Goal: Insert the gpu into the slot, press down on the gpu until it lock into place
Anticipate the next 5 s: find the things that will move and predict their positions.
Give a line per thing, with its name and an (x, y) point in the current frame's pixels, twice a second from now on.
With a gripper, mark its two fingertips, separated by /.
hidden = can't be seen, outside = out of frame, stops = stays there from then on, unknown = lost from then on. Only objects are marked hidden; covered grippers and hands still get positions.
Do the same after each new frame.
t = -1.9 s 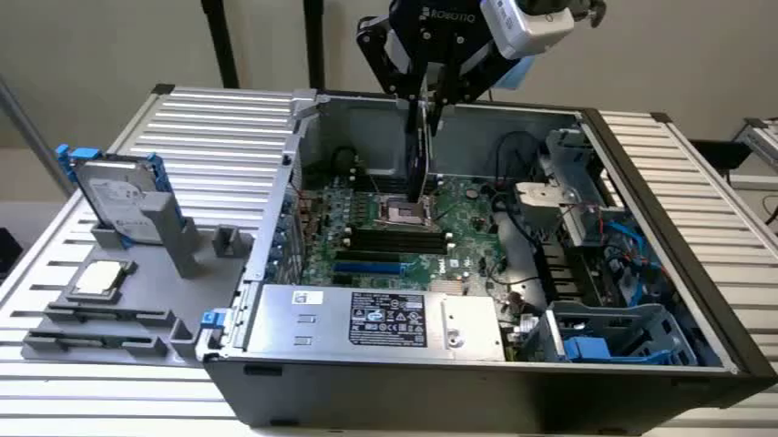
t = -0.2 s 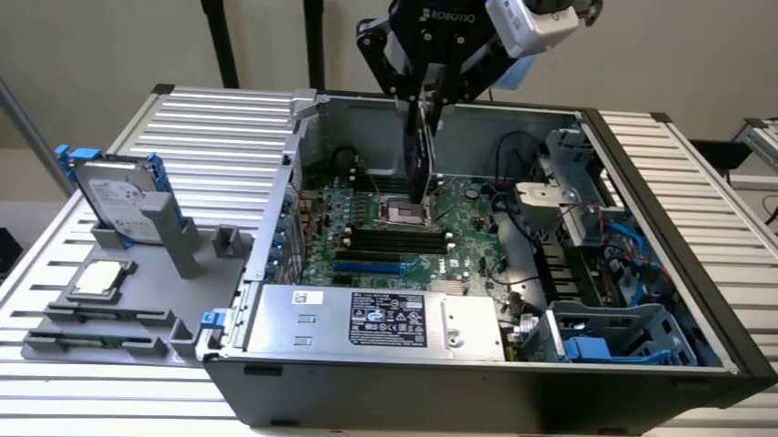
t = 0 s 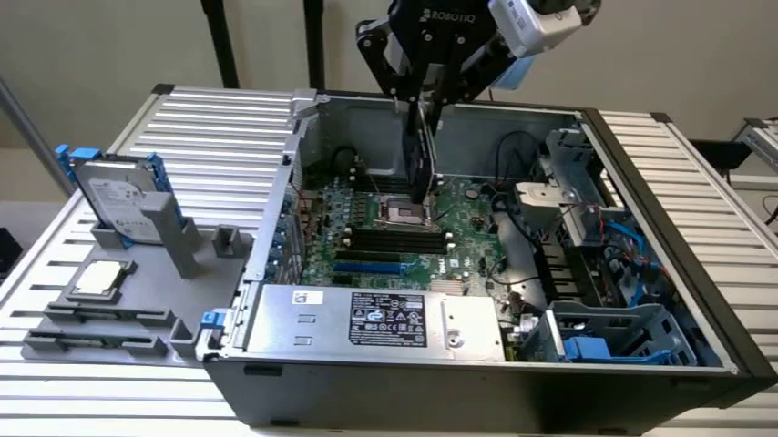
gripper: (426, 125)/(410, 125) (425, 126)/(409, 127) (423, 127)/(408, 129) (422, 129)/(408, 131) (421, 131)/(408, 134) (421, 133)/(409, 137) (422, 134)/(411, 139) (424, 136)/(413, 142) (427, 137)/(417, 144) (430, 138)/(422, 145) (433, 138)/(426, 146)

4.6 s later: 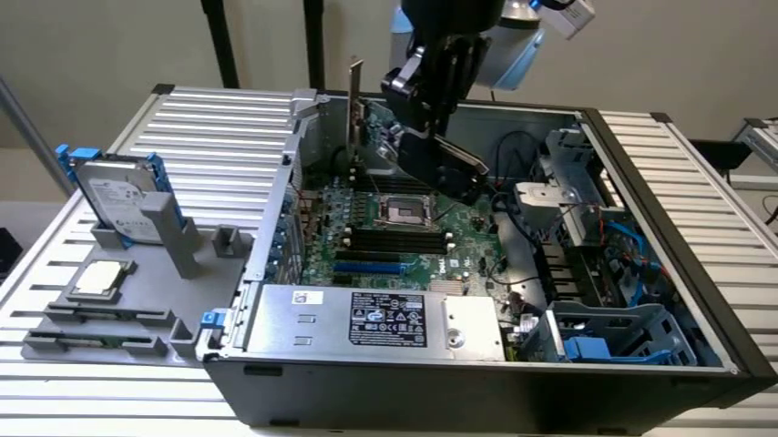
graphics card: (416, 153) (416, 156) (416, 158) (416, 161) (414, 165) (411, 169) (408, 173) (405, 176) (400, 184) (393, 191) (387, 199)
gripper: (431, 138)/(423, 145) (433, 138)/(426, 147) (433, 141)/(427, 150) (432, 144)/(428, 153) (431, 146)/(428, 156) (429, 149)/(428, 159) (427, 153)/(427, 163) (423, 159)/(423, 169) (413, 166)/(413, 176) (406, 176)/(406, 186) (402, 185)/(402, 195)

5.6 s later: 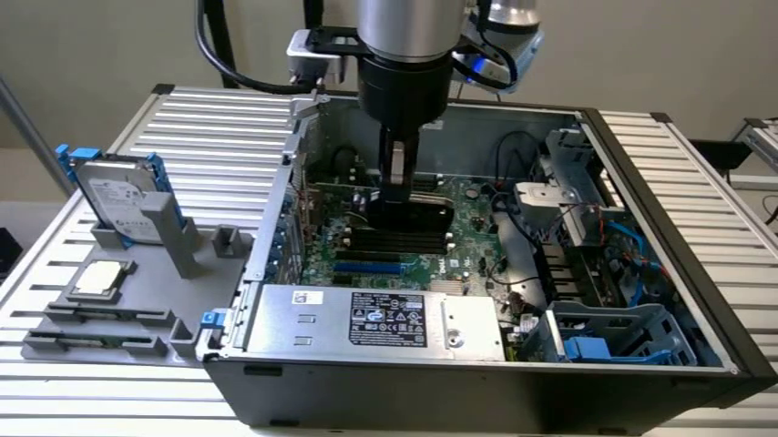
graphics card: (379, 209) (376, 215) (373, 220) (371, 226) (369, 231) (367, 235) (366, 240) stops
gripper: (397, 193)/(397, 203) (394, 199)/(394, 209) (393, 205)/(393, 215) (392, 210)/(391, 220) (390, 215)/(390, 225) (389, 220)/(388, 230) (388, 225)/(387, 235) stops

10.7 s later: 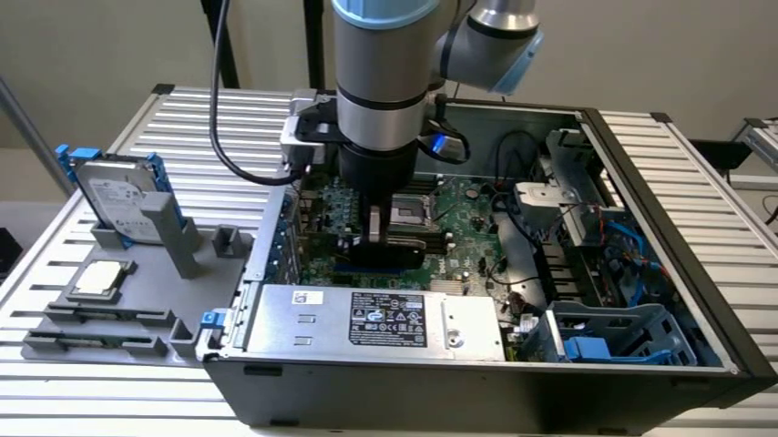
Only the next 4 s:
gripper: (380, 235)/(380, 245) (380, 236)/(380, 246) (379, 237)/(379, 247) (379, 239)/(380, 249) (379, 240)/(380, 250) (379, 240)/(380, 250) (379, 229)/(379, 243) (379, 217)/(380, 231) (379, 208)/(380, 219)

